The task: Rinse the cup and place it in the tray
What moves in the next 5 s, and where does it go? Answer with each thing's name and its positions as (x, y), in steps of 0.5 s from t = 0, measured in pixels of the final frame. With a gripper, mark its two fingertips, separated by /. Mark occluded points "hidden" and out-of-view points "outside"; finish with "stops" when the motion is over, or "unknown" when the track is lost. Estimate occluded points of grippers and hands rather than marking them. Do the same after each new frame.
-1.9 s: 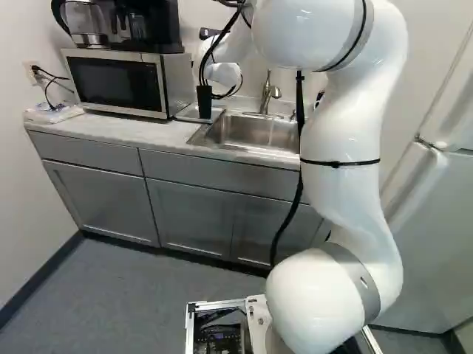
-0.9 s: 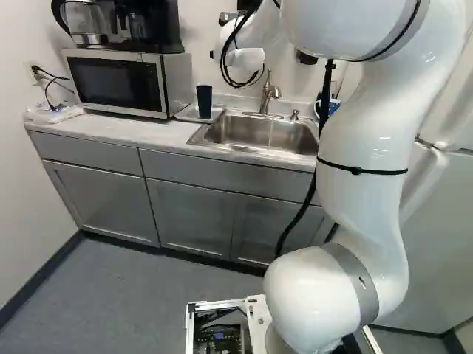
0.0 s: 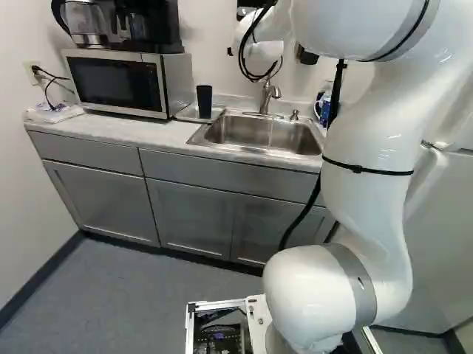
black two-finger gripper: (233, 54)/(262, 58) (241, 58)/(269, 61) (243, 60)/(271, 63) (243, 63)/(271, 67) (242, 66)/(271, 69) (242, 68)/(271, 71) (241, 70)/(271, 73) (242, 72)/(273, 74) (242, 72)/(274, 75) (244, 72)/(277, 74) (246, 71)/(279, 73)

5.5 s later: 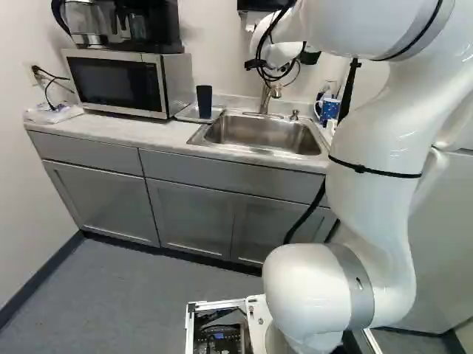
metal faucet handle: (268, 80) (268, 80) (268, 80) (268, 80) (268, 80) (268, 80) (269, 81) (272, 81) (274, 81) (277, 81) (280, 80)
black two-finger gripper: (248, 70)/(282, 72) (254, 80)/(288, 82) (260, 89)/(295, 93) (264, 103)/(299, 106) (265, 115)/(299, 117) stops

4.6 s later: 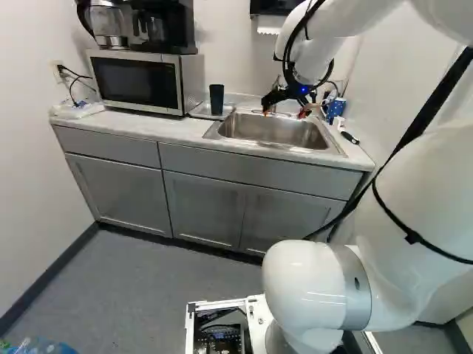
metal faucet handle: (277, 80) (280, 80) (268, 77) (256, 77) (244, 76) (239, 76) stops
black two-finger gripper: (265, 116)/(299, 117) (265, 116)/(299, 117) (265, 116)/(299, 117) (265, 116)/(299, 117) (265, 116)/(299, 117) (265, 116)/(299, 117) (265, 116)/(299, 118) (264, 118)/(298, 120) (262, 122)/(296, 125) (258, 129)/(294, 132) (254, 137)/(291, 141)

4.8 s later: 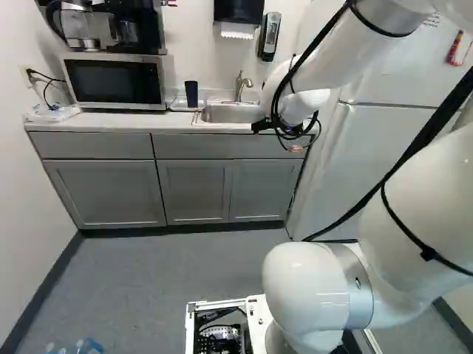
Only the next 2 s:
black two-finger gripper: (256, 133)/(292, 137) (252, 143)/(289, 146) (248, 151)/(287, 155) (246, 156)/(285, 161) (243, 161)/(284, 165)

